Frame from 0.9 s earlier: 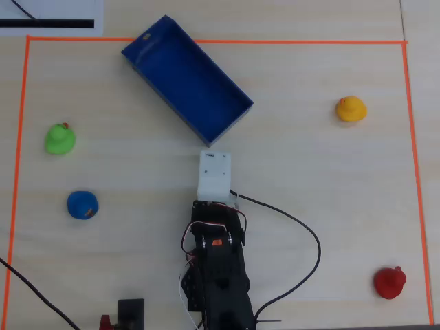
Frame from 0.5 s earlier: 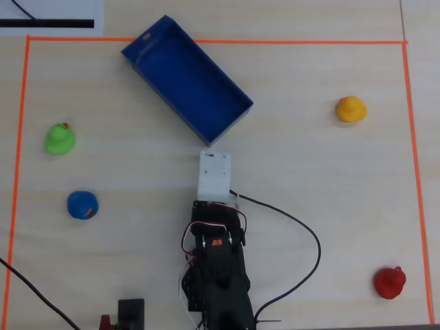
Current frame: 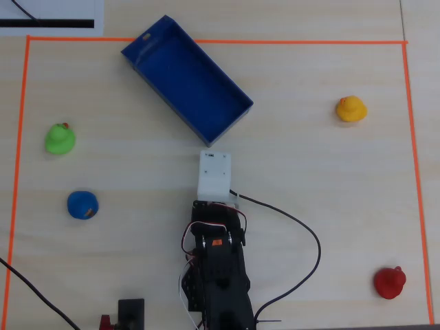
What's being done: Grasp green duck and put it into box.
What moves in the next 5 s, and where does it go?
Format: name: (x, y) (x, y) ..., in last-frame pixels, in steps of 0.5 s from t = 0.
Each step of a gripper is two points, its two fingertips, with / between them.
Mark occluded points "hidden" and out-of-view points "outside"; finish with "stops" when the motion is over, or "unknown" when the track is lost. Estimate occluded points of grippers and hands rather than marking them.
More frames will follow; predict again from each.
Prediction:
gripper: (211, 204)/(210, 204) (211, 204)/(210, 204) (211, 204)/(210, 204) (213, 204)/(212, 204) (212, 204)/(211, 204) (209, 183)/(206, 182) (120, 164)/(92, 163) (91, 136)/(59, 133) (74, 133)/(38, 128) (72, 140)/(38, 136) (78, 139)/(52, 134)

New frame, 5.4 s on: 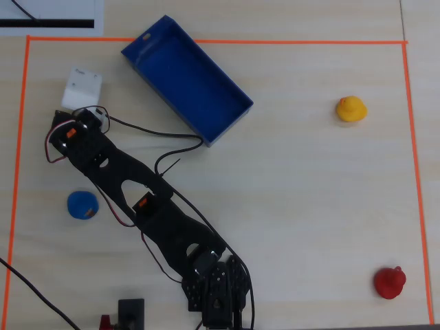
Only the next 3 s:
gripper: (78, 130)/(72, 128) (119, 82)/(113, 79) (165, 86)/(159, 84) (192, 75)/(183, 72) (192, 83)/(186, 80) (207, 157)/(207, 157) (211, 203)/(210, 203)

